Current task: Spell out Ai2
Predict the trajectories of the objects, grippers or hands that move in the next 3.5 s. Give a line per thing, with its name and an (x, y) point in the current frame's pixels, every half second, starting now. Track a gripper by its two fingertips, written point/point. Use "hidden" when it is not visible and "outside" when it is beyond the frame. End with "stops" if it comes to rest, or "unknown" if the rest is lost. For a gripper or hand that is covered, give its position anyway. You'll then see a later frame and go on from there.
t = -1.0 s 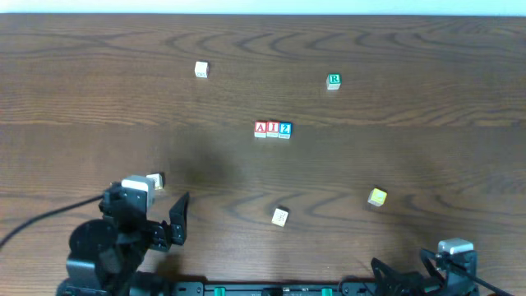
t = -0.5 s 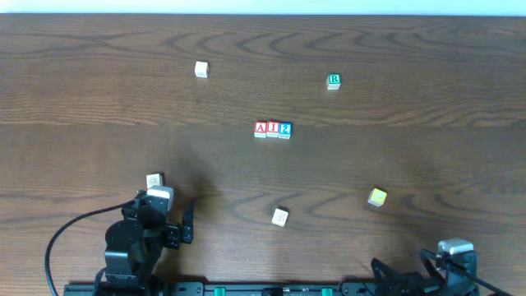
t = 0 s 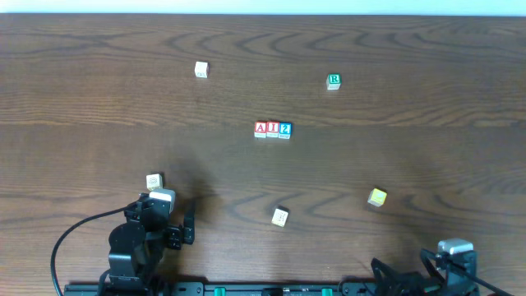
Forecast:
right gripper: (373, 258)/(422, 250) (373, 258)/(422, 250) (380, 231)/(434, 222) (373, 212)/(429, 205) (358, 210)/(412, 208) stops

